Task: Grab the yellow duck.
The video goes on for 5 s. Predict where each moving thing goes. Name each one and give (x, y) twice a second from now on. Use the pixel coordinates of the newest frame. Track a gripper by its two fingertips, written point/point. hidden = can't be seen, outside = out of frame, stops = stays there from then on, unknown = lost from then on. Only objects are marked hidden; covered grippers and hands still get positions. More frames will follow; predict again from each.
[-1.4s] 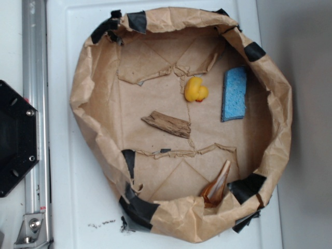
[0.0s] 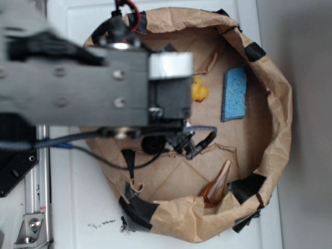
yellow rubber duck: (196, 90) hidden hidden hidden hidden hidden hidden (215, 112) stops
brown piece of wood: hidden (168, 125) (168, 125) (168, 125) (168, 125) (168, 125) (168, 125) (137, 122) (127, 121) stops
black robot gripper: (169, 65)/(174, 130) (190, 56)/(192, 112) (194, 55)/(196, 107) (196, 56)/(197, 105) (206, 54)/(209, 100) (213, 56)/(215, 100) (216, 64)/(214, 107) (194, 77)/(197, 129) (190, 73)/(197, 126) (199, 66)/(211, 115) (211, 71)/(223, 116)

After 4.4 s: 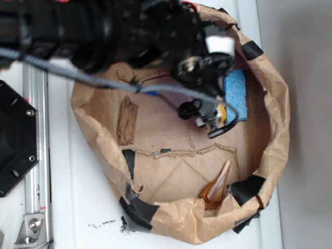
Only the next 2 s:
black robot gripper: (196, 65)/(209, 114) (208, 70)/(220, 116) (211, 79)/(223, 125) (200, 89)/(212, 136) (195, 93)/(206, 137)

